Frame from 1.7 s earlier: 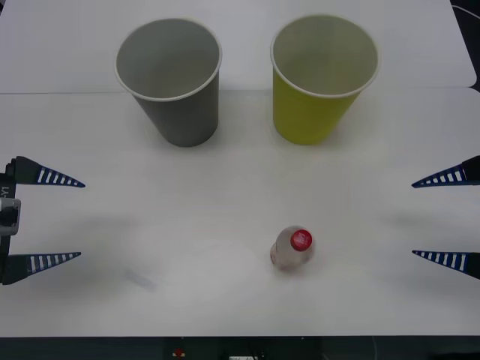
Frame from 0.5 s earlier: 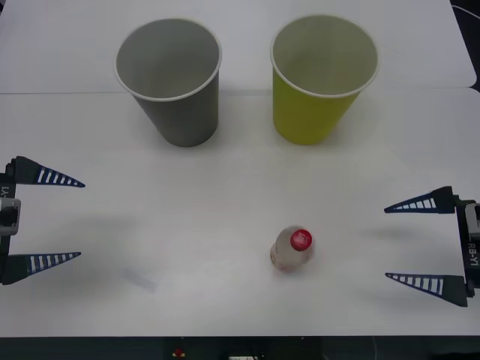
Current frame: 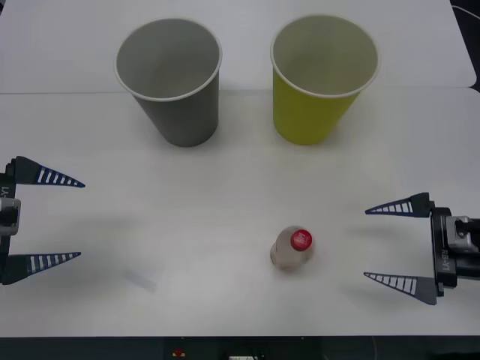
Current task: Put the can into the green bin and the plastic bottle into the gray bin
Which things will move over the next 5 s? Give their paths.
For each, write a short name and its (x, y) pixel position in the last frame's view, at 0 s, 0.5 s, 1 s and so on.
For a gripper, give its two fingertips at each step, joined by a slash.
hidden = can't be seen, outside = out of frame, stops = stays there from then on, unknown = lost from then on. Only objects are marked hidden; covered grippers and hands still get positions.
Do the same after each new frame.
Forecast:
plastic bottle with red cap: (293, 248) (293, 248) (293, 248) (293, 248) (293, 247) (293, 245) (295, 239) (298, 225) (298, 203) (295, 176) (292, 141)
right gripper: (365, 212)/(363, 274) (342, 218)/(339, 278) (315, 222)/(310, 279) (290, 223)/(283, 278) (279, 231)/(273, 270) (279, 237)/(274, 261) (280, 232)/(275, 255) (282, 219)/(278, 242) (281, 199)/(277, 222) (277, 173)/(273, 196) (274, 143)/(269, 166)

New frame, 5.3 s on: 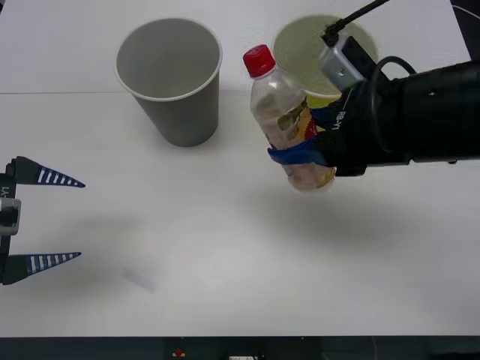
plastic bottle with red cap: (290, 122) (261, 77) (223, 41) (192, 27) (168, 24) (164, 25) (176, 80) (179, 100) stops
right gripper: (272, 126)/(268, 149) (247, 82)/(242, 105) (213, 42)/(206, 63) (179, 25)/(171, 45) (155, 19)/(147, 39) (150, 17)/(142, 38) (154, 4)/(132, 44) (167, 0)/(140, 38) (196, 4)/(168, 47) (235, 36)/(211, 89) (278, 74)/(267, 138)

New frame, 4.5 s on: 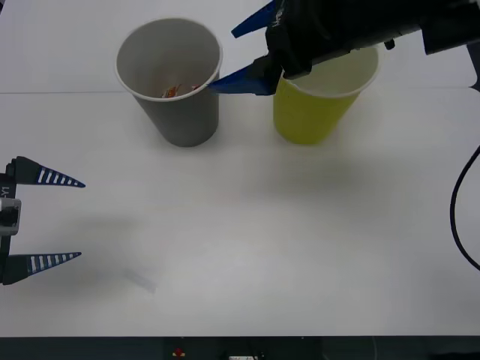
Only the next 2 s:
right gripper: (232, 33)/(208, 86) (275, 71)/(263, 135) (318, 110)/(318, 183) (356, 121)/(355, 194) (385, 148)/(385, 219)

